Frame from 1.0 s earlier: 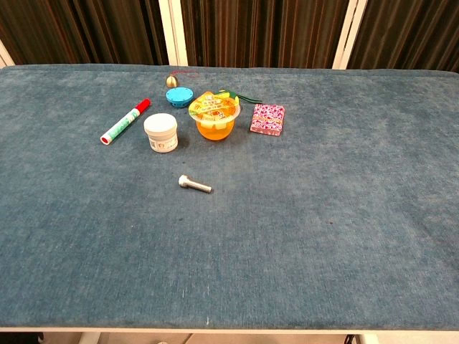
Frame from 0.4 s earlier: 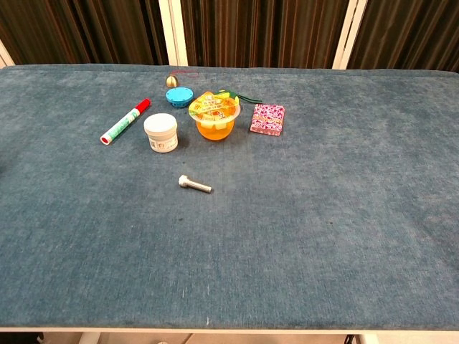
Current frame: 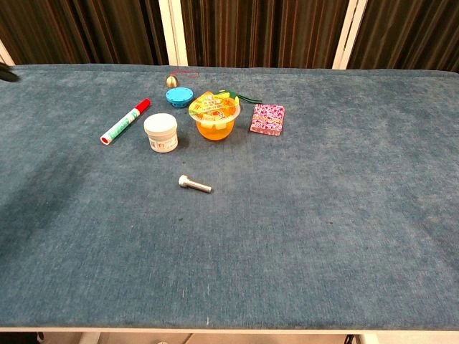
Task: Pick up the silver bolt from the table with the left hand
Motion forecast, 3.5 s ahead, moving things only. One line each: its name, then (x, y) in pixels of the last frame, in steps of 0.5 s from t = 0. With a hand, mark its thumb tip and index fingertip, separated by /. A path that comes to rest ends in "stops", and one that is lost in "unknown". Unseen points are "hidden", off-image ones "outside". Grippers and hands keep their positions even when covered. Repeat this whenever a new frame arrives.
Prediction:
silver bolt: (194, 184) (194, 184) (194, 184) (194, 184) (194, 184) (195, 184) (193, 183) (179, 143)
left robot hand: (0, 147)/(18, 79) (94, 175)/(128, 125) (149, 185)/(174, 155) (185, 193)/(204, 173) (189, 188)/(202, 176) (186, 188)/(196, 180) (184, 185)/(193, 179) (169, 145)/(178, 139)

